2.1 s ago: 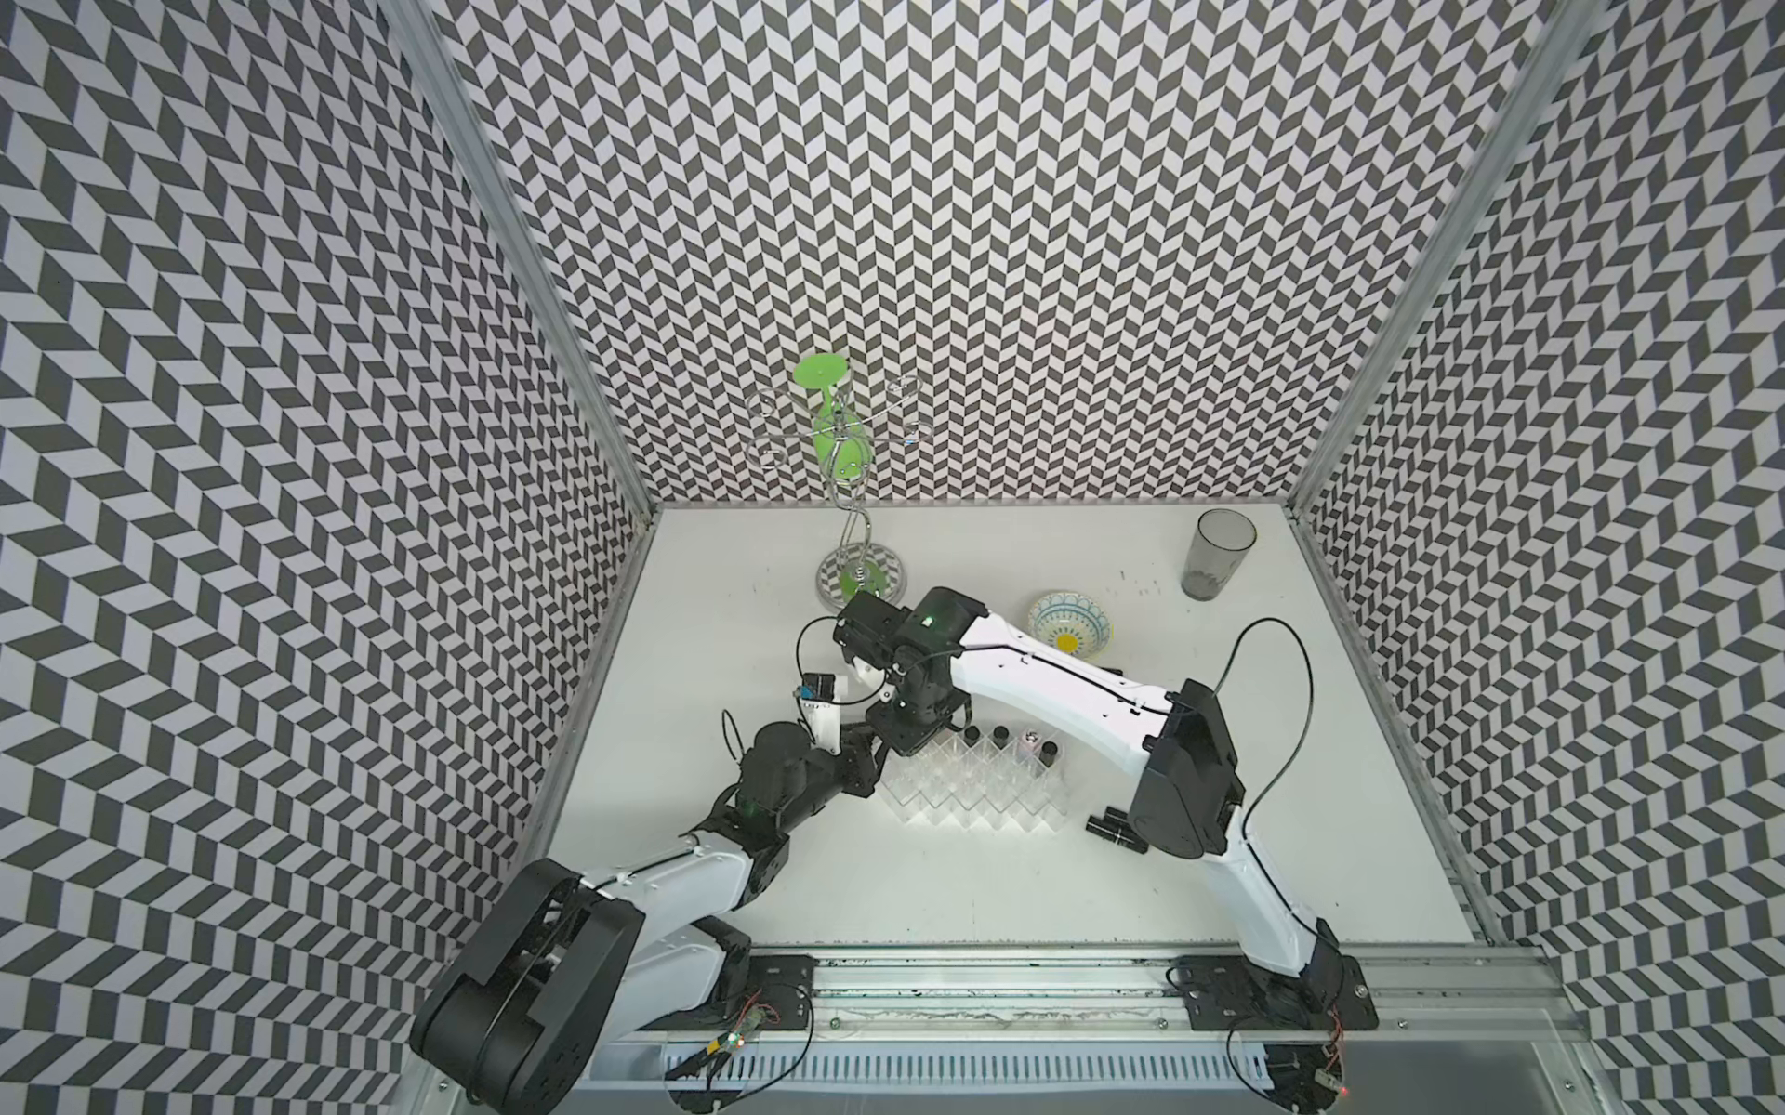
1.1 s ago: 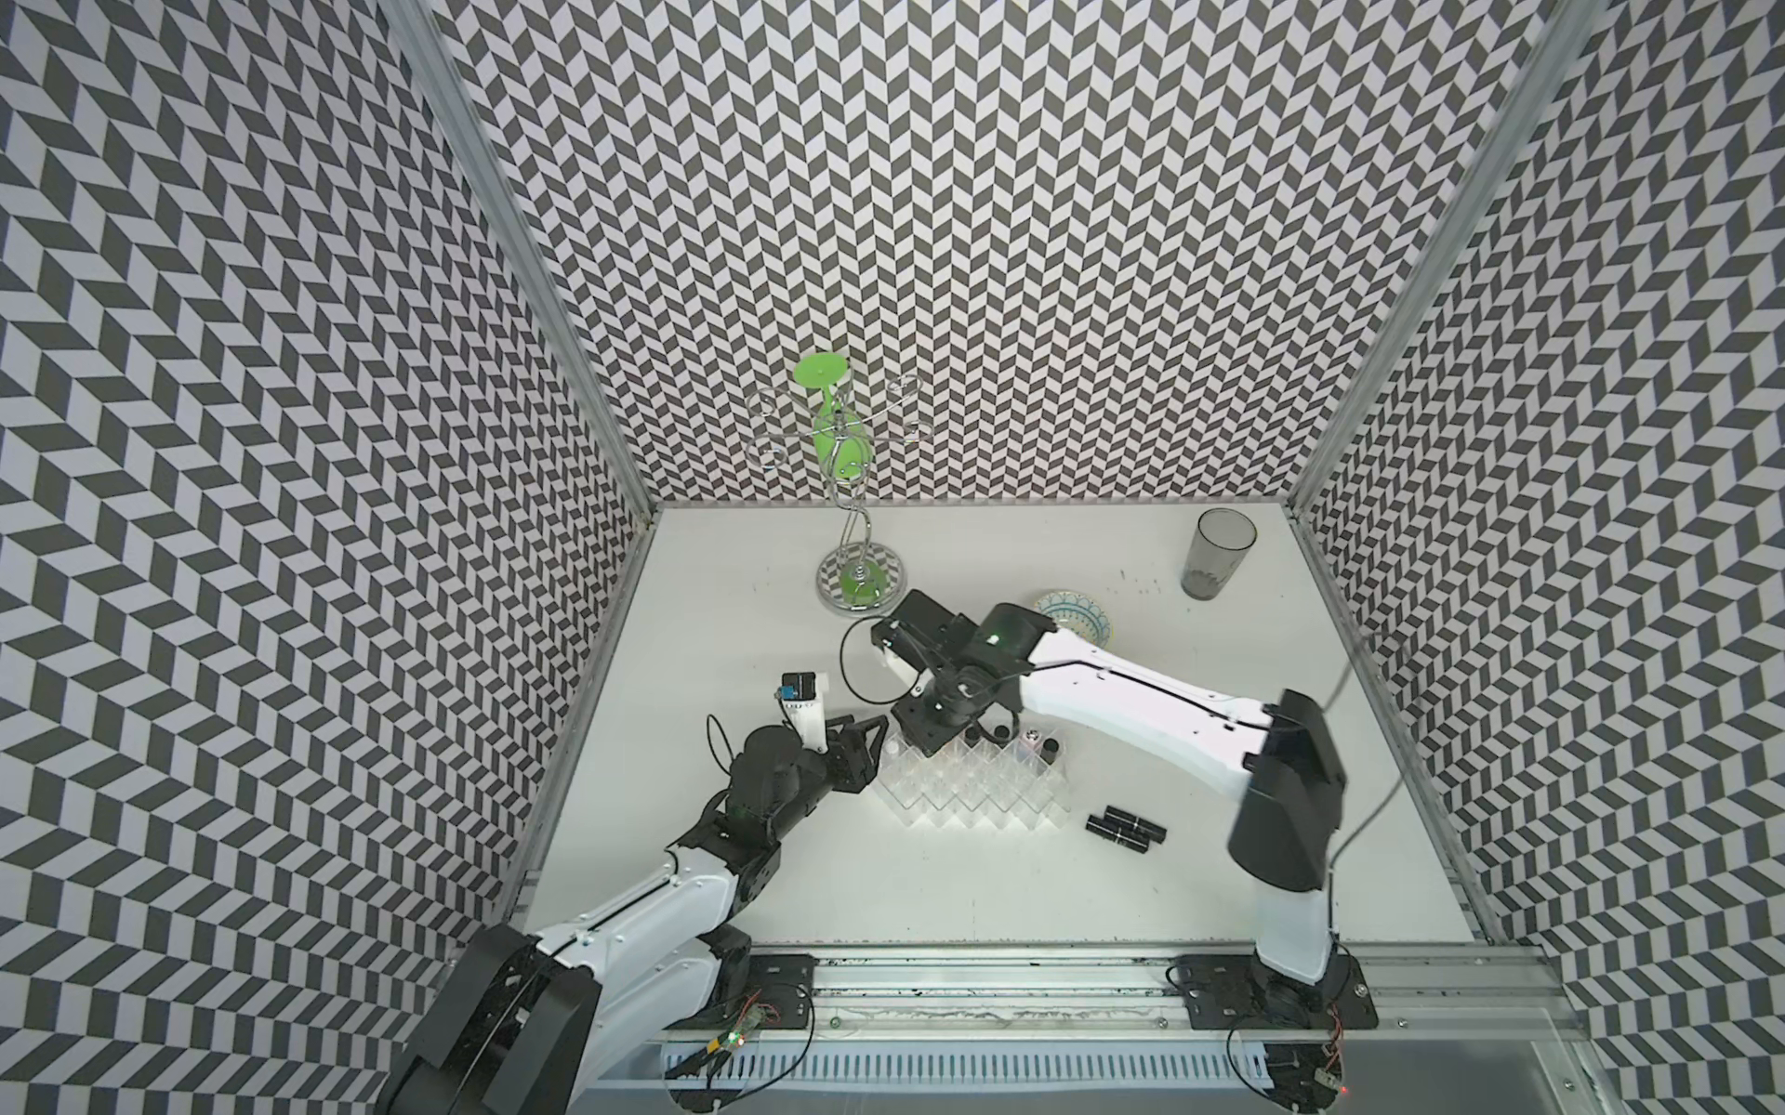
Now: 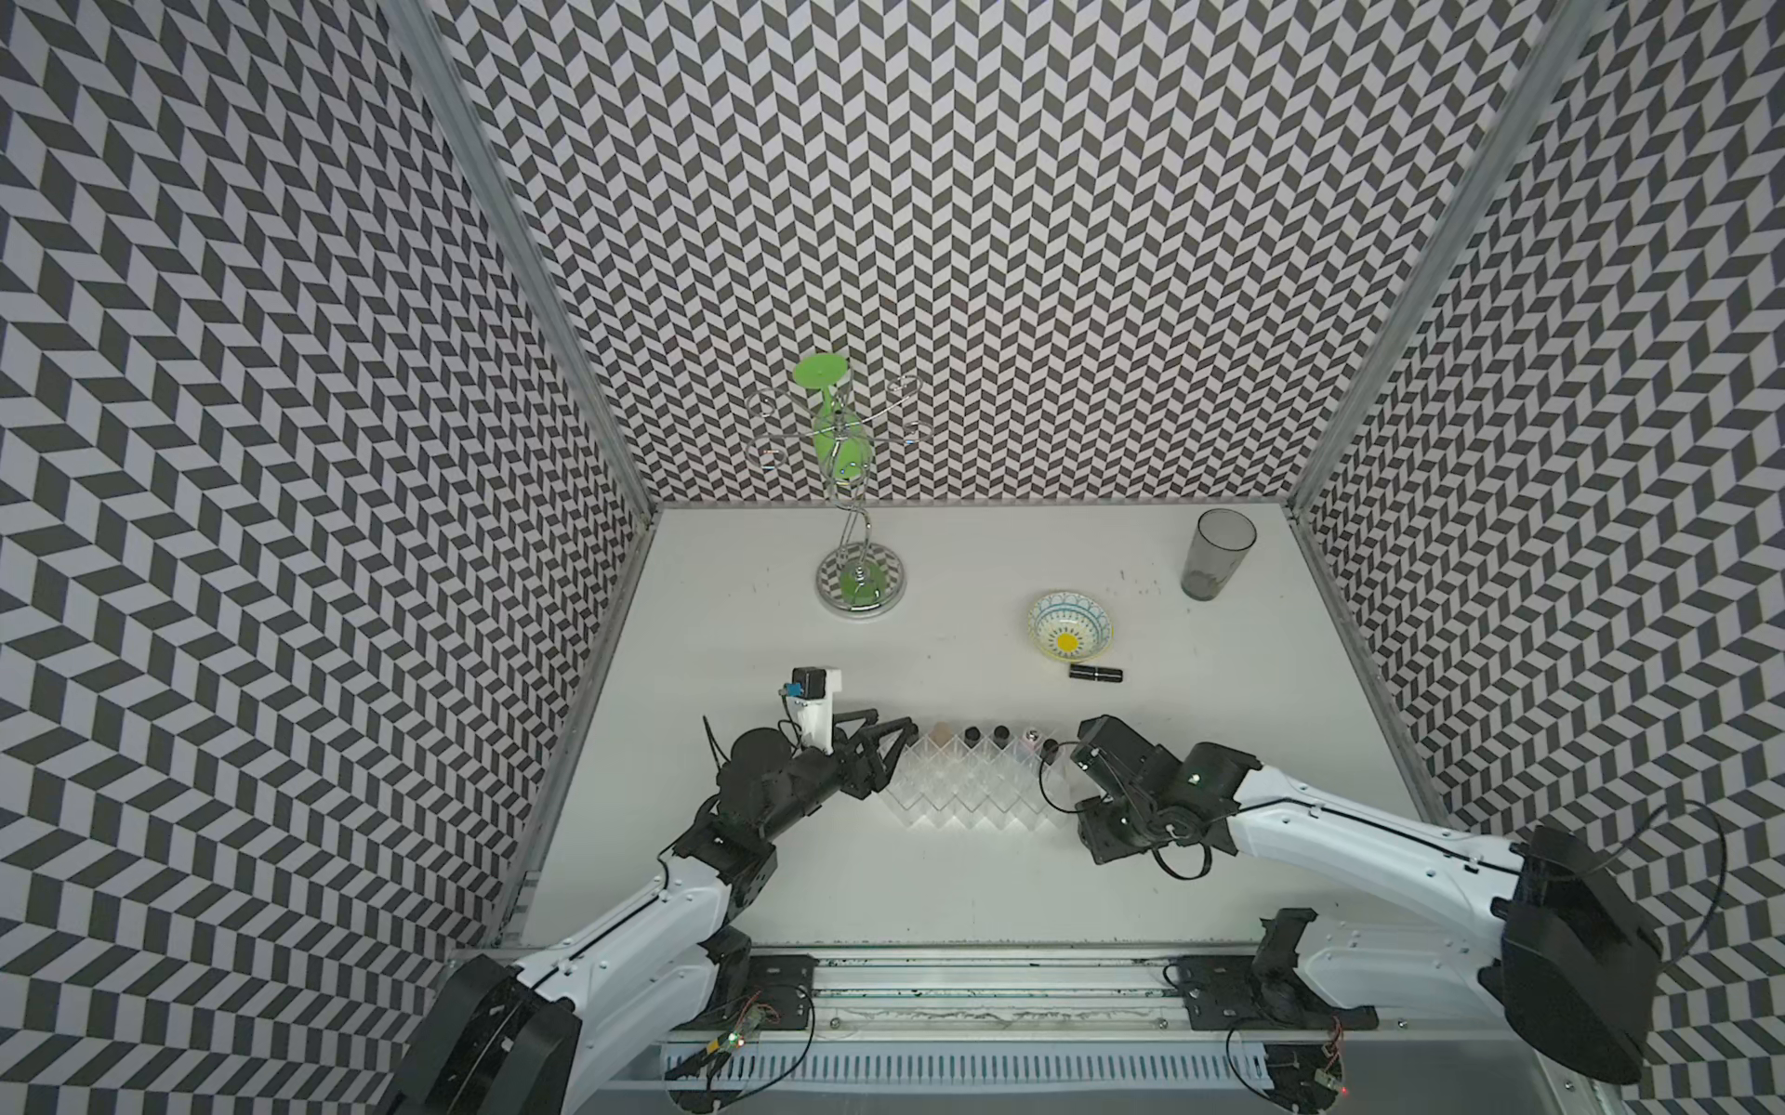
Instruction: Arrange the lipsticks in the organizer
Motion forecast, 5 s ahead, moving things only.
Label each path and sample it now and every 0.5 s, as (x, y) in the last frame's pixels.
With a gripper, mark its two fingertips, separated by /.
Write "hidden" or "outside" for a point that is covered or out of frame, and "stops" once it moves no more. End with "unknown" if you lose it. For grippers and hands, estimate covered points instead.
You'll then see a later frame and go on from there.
black lipstick: (1096, 672) (1096, 672) (1096, 673) (1089, 687) (1061, 719) (1052, 730) (1052, 730) (1052, 730) (1052, 730) hidden hidden
black lipstick: hidden hidden hidden (1164, 692) (1158, 690) (1163, 710) (1159, 711) (1128, 706) (1061, 709) (981, 724) (942, 725)
black lipstick: hidden hidden (1140, 746) (1149, 707) (1148, 699) (1141, 723) (1137, 757) (1132, 796) (1124, 832) (1119, 862) (1111, 893)
robot's left gripper: (879, 714)/(912, 724) (880, 716)/(913, 725) (882, 714)/(914, 725) (883, 714)/(915, 726) (883, 714)/(915, 726) (886, 718)/(918, 731) (887, 718)/(919, 731) (896, 718)/(925, 732) (918, 733)/(940, 753) (937, 742)/(959, 771) (946, 743)/(959, 763)
robot's right gripper: (1082, 835)/(1116, 825) (1082, 849)/(1114, 838) (1129, 672)/(1180, 679) (1128, 663)/(1168, 668) (1130, 670)/(1171, 676) (1140, 704)/(1182, 710) (1151, 709)/(1169, 711) (1124, 699)/(1137, 701) (1041, 708)/(1050, 707) (970, 728)/(975, 724) (931, 731)/(936, 727)

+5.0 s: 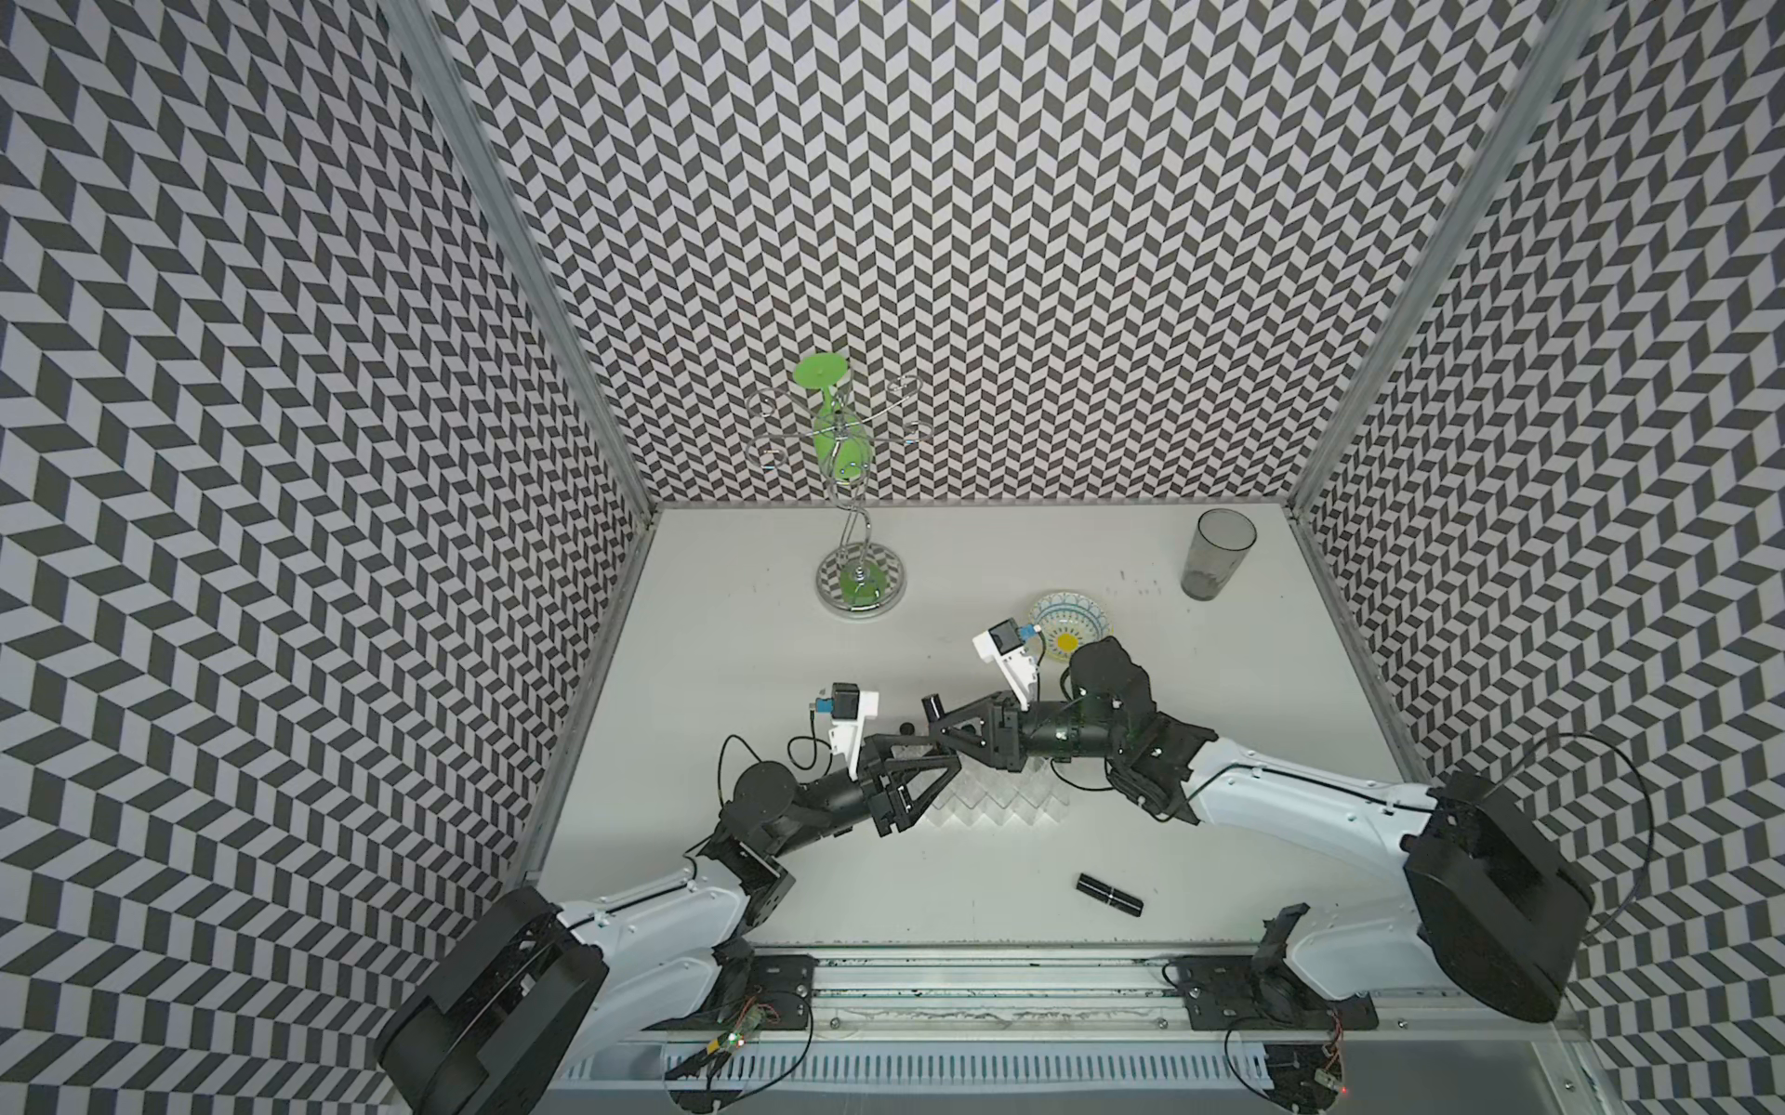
black lipstick: (940, 725) (935, 724) (932, 728) (938, 728) (939, 731) (939, 735) (966, 717) (946, 683) stops
robot's left gripper: (945, 742)/(959, 763) (950, 748)/(960, 760) (949, 749)/(955, 756) (950, 754)/(956, 759) (951, 754)/(959, 760) (947, 760)/(955, 765) (923, 739)/(950, 758) (935, 707)/(939, 723) stops
robot's right gripper: (930, 731)/(935, 726) (924, 729)/(928, 724) (923, 732)/(928, 727) (920, 741)/(933, 728) (925, 701)/(947, 690) (926, 713)/(936, 708) (960, 684)/(969, 679) (951, 649)/(955, 643) stops

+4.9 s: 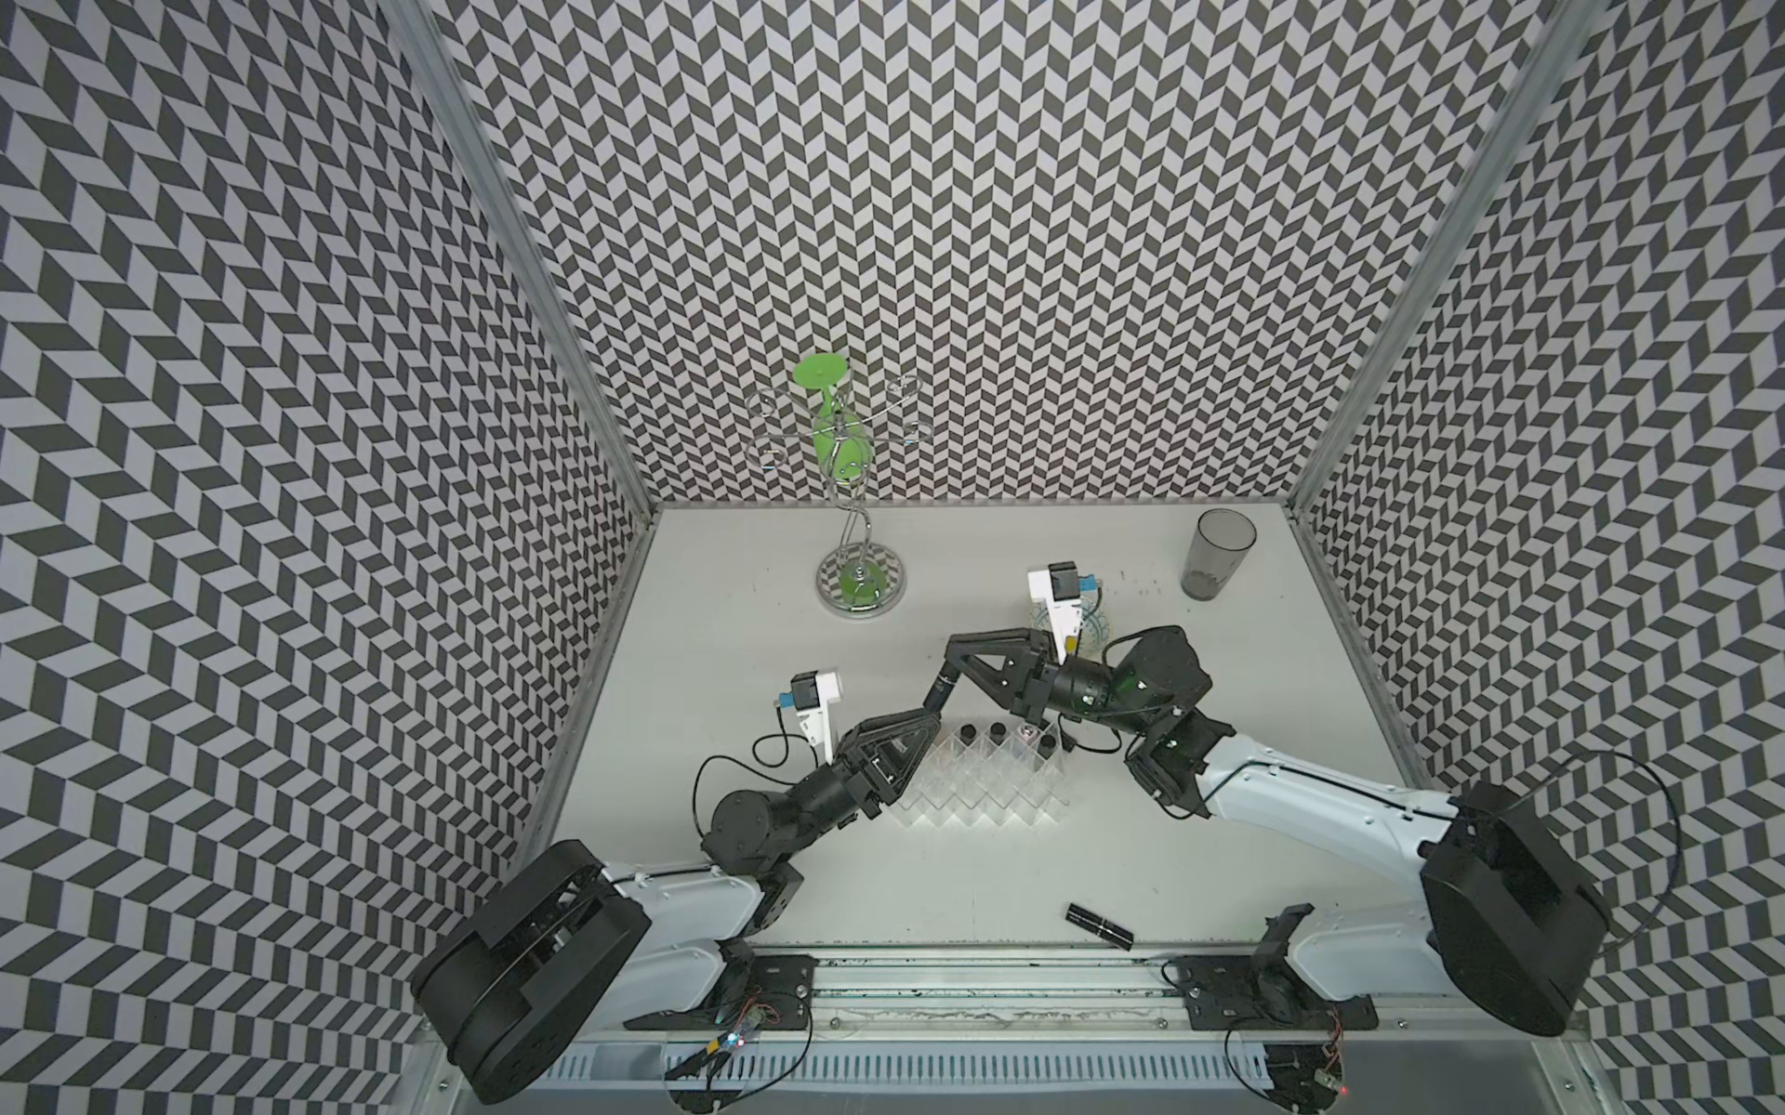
black lipstick: (943, 683) (945, 692) (941, 696) (937, 693) (934, 641) hidden hidden hidden (879, 772) (879, 772) hidden
robot's left gripper: (937, 711)/(938, 722) (947, 710)/(949, 718) (937, 709)/(938, 717) (933, 707)/(934, 714) (922, 658)/(932, 660) (899, 676)/(914, 677) (863, 742)/(879, 746) (861, 761)/(875, 765) (867, 764)/(881, 769) (863, 725)/(906, 740) (934, 710)/(973, 720)
robot's right gripper: (947, 652)/(949, 645) (946, 666)/(947, 660) (946, 667)/(947, 660) (945, 683)/(951, 660) (1020, 665)/(1049, 644) (1038, 691)/(1068, 665) (1063, 697)/(1093, 668) (1063, 696)/(1092, 667) (1063, 697)/(1091, 669) (1057, 701)/(1084, 674) (1030, 766)/(1067, 751)

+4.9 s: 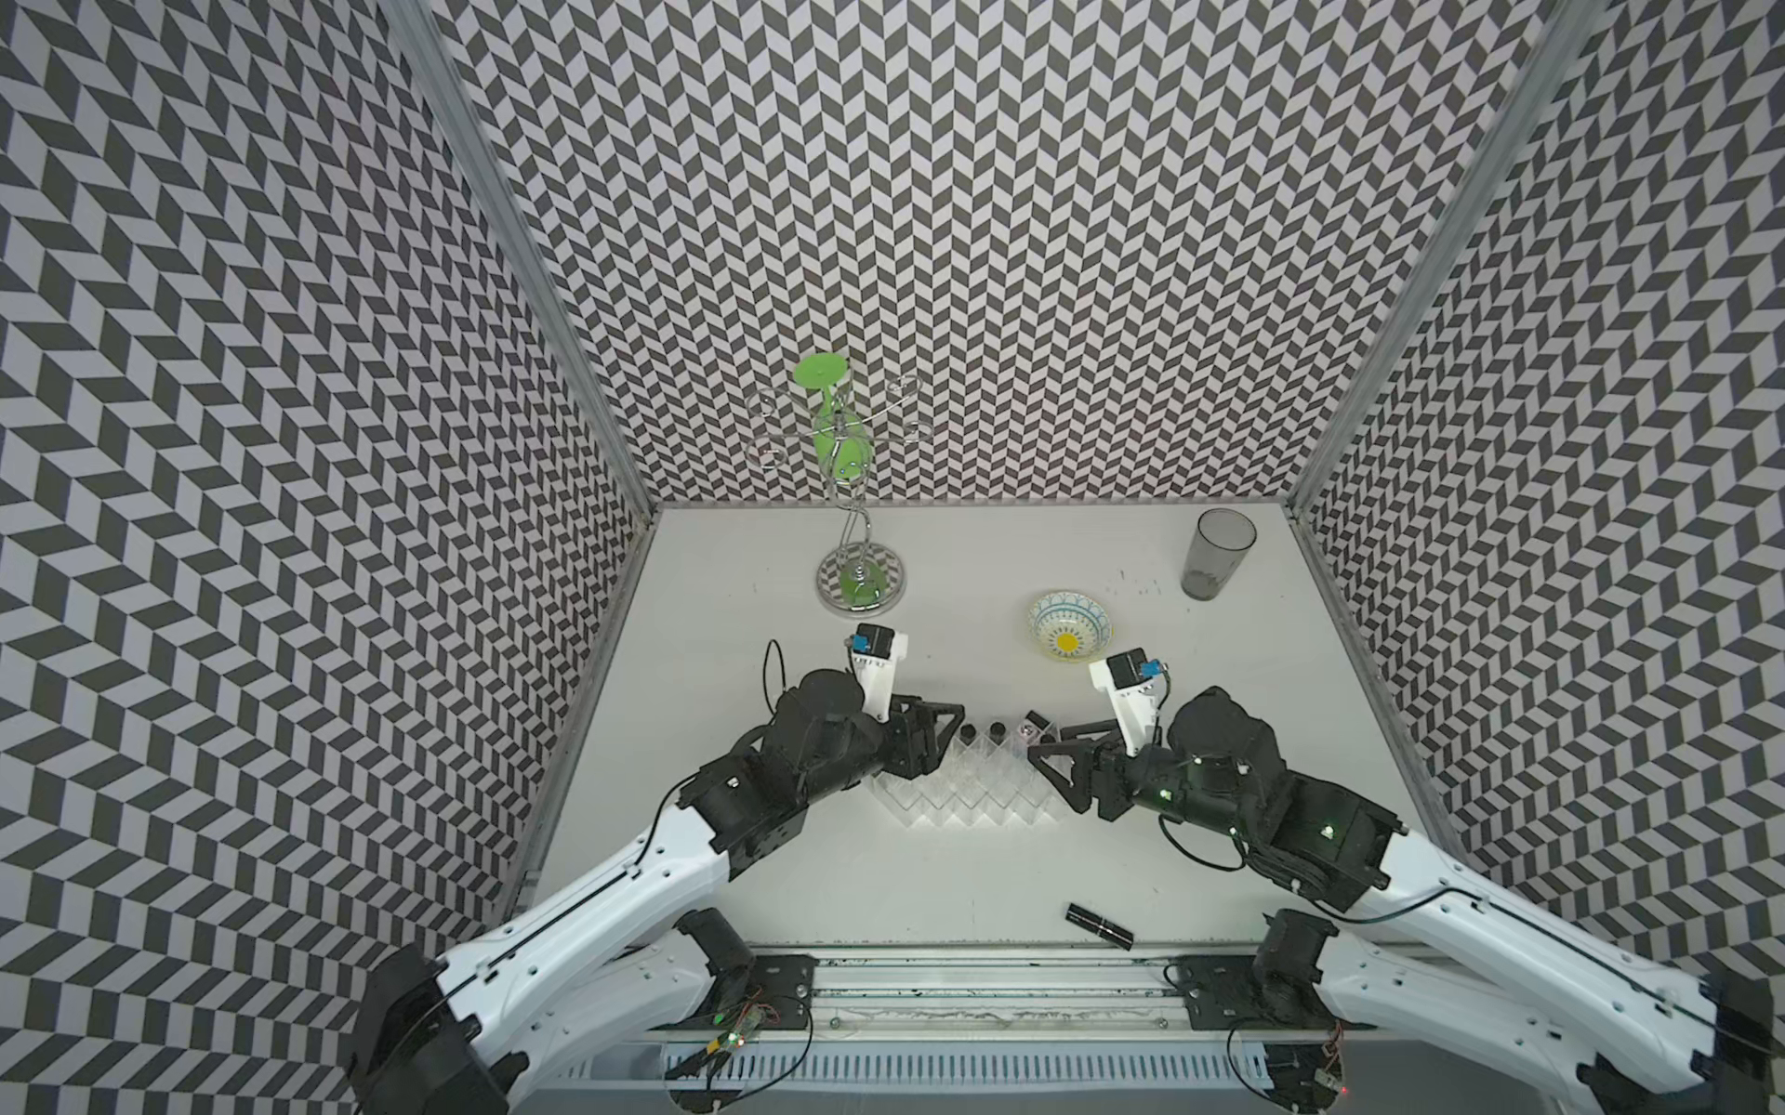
black lipstick: (1099, 925) (1099, 925) (1099, 925) (1089, 935) (1051, 797) (1014, 741) (1001, 734) (994, 736) (995, 741) (999, 736) (976, 719)
robot's left gripper: (923, 702)/(963, 712) (947, 691)/(978, 713) (954, 701)/(985, 725) (958, 704)/(990, 728) (963, 757)/(984, 782) (984, 771)/(991, 792) (994, 763)/(997, 778) (995, 757)/(999, 769) (998, 757)/(1000, 764) (1003, 751)/(1007, 756) (965, 743)/(975, 747)
robot's right gripper: (1030, 750)/(1063, 734) (1057, 913)/(1108, 876) (1064, 930)/(1101, 895) (1073, 921)/(1085, 910) (1036, 762)/(1046, 759) (1011, 715)/(1015, 710) (1002, 708)/(1004, 701) (996, 711)/(998, 704) (997, 716)/(999, 709) (1003, 720)/(1014, 699) (1007, 696)/(1039, 678)

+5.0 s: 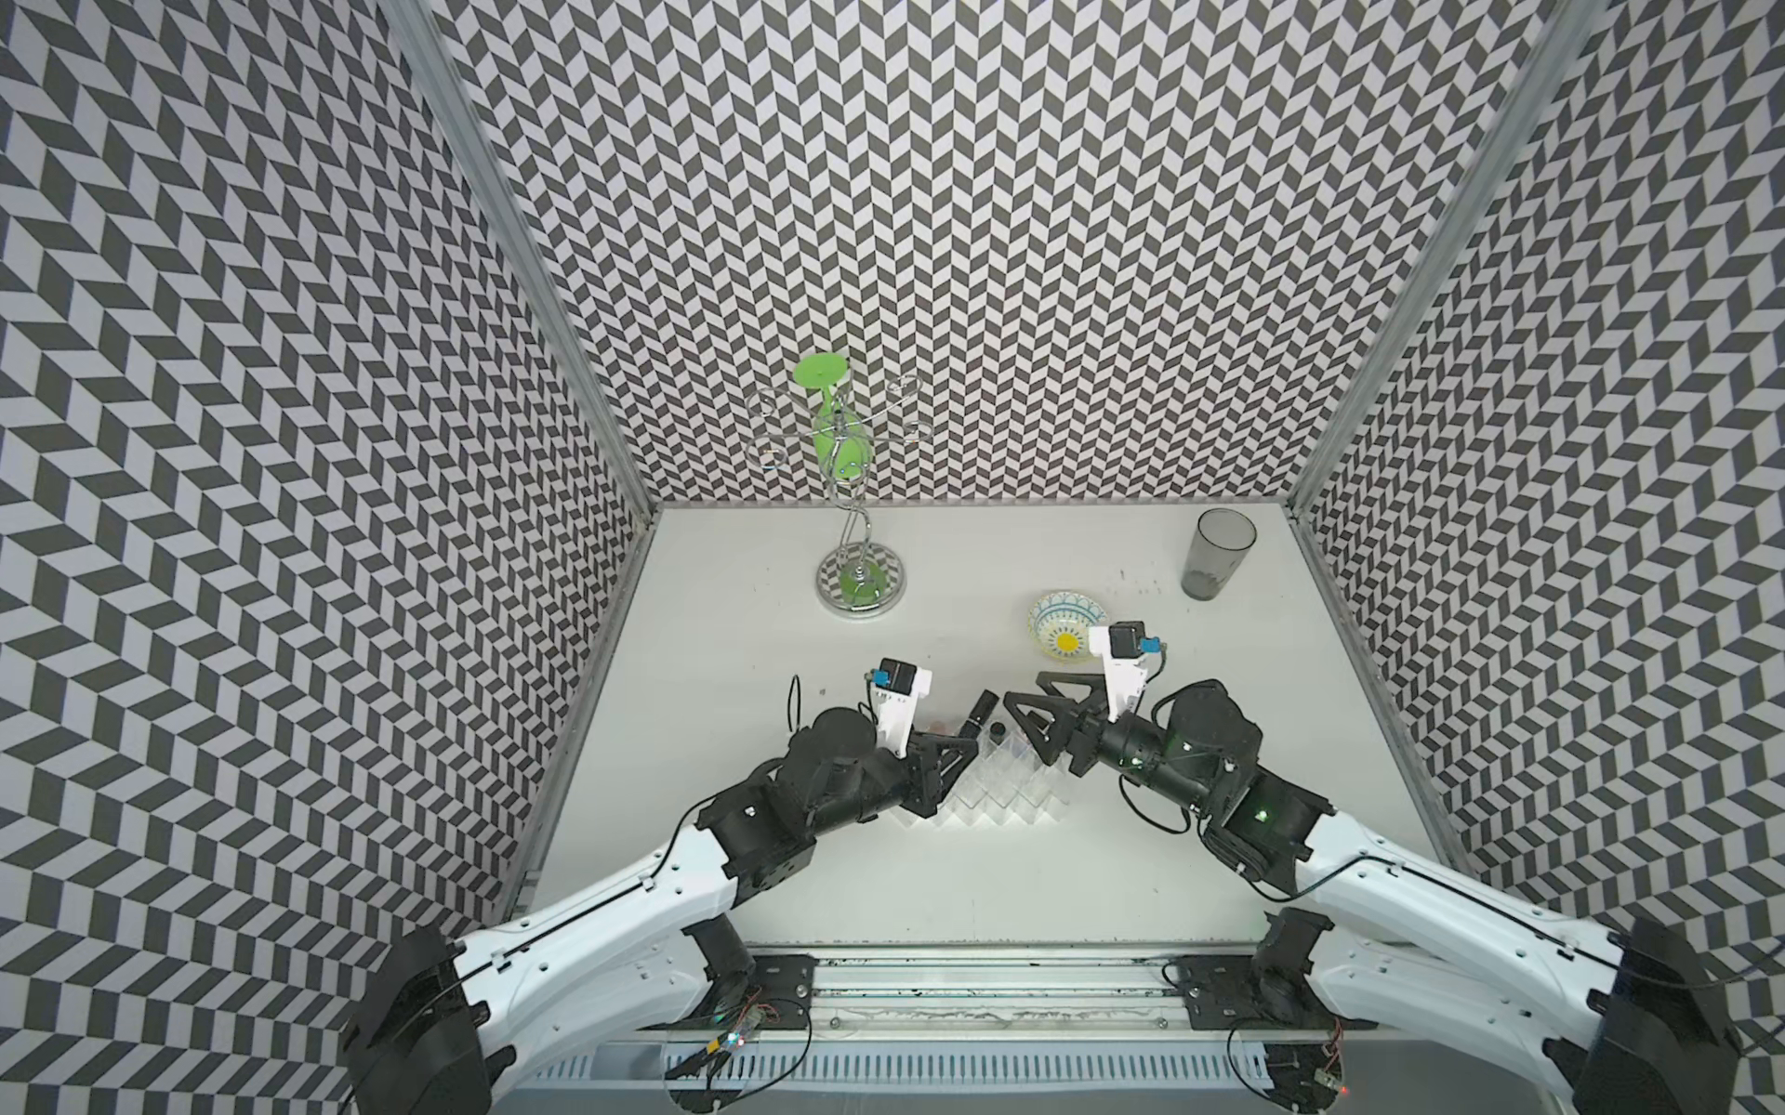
black lipstick: hidden (879, 772) (879, 772) (879, 772) (879, 772) (879, 772) (883, 756) (889, 736) hidden hidden hidden
black lipstick: (976, 719) hidden hidden hidden (904, 767) (904, 768) (908, 758) (912, 743) (912, 734) hidden hidden
beige lipstick: hidden (940, 741) (940, 741) (940, 741) (940, 741) (940, 741) (947, 735) (953, 726) (954, 720) (958, 707) (956, 701)
dark-capped lipstick: hidden (1043, 750) (1043, 750) (1043, 750) (1043, 750) (1043, 750) (1052, 759) (1049, 771) (1044, 779) (1031, 787) (1026, 785)
robot's left gripper: (965, 743)/(975, 747) (900, 731)/(914, 733) (924, 736)/(938, 737) (901, 770)/(915, 770) (899, 765)/(913, 765) (905, 766)/(918, 766) (914, 753)/(928, 754) (917, 735)/(931, 735) (919, 730)/(933, 729) (934, 699)/(947, 696) (938, 691)/(950, 687)
robot's right gripper: (1007, 696)/(1039, 678) (1041, 716)/(1071, 693) (1072, 732)/(1095, 701) (1074, 738)/(1096, 706) (1076, 739)/(1097, 707) (1073, 739)/(1094, 707) (1067, 744)/(1088, 713) (1060, 746)/(1082, 715) (1035, 753)/(1058, 724) (1022, 763)/(1045, 733) (1024, 765)/(1047, 734)

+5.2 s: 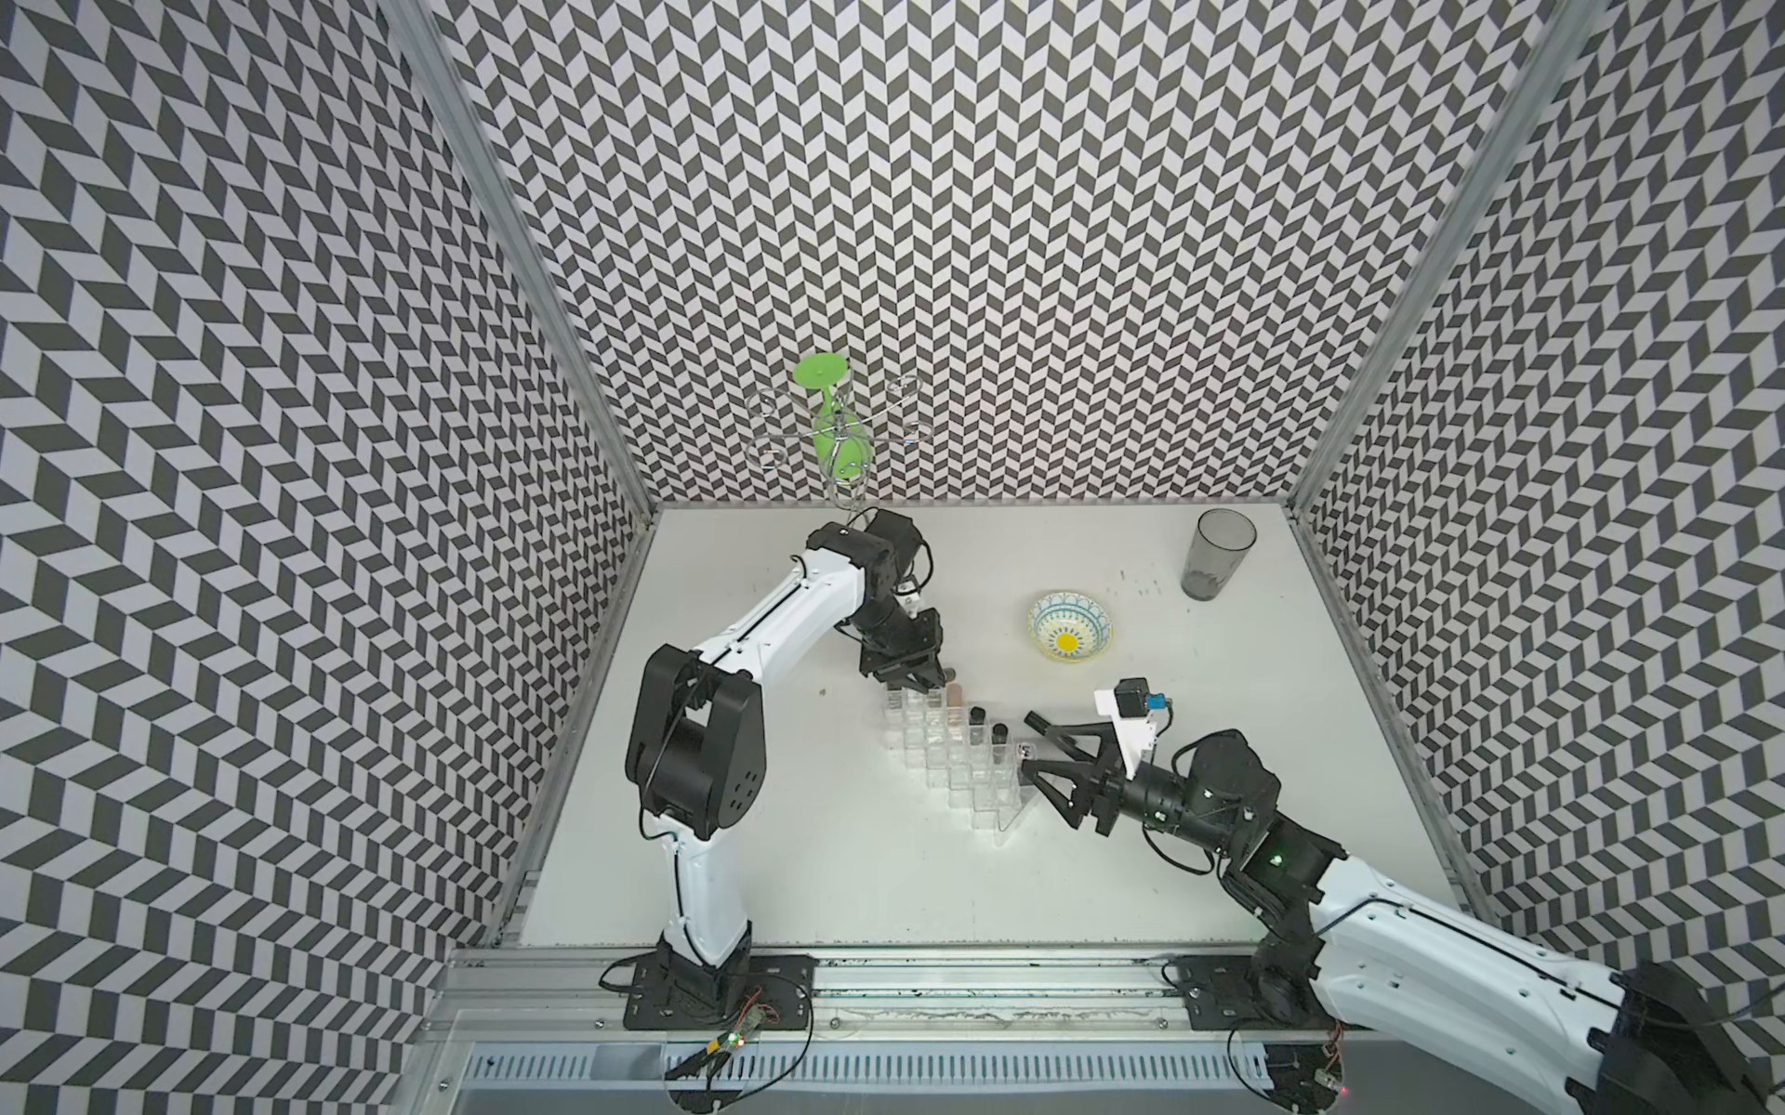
robot's left gripper: (932, 687)/(944, 683) (936, 684)/(948, 681) (983, 750)/(997, 749) (981, 763)/(995, 763) (978, 751)/(991, 750) (983, 747)/(996, 747) (997, 733)/(1010, 732) (988, 739)/(1001, 739) stops
robot's right gripper: (1023, 765)/(1046, 734) (1021, 767)/(1045, 736) (1023, 760)/(1049, 733) (1019, 730)/(1050, 714) (1008, 738)/(1038, 720) (1006, 747)/(1036, 730) (1005, 750)/(1033, 733) (1008, 731)/(1037, 714) (996, 726)/(1025, 710) (992, 705)/(1021, 691) (984, 706)/(1012, 692)

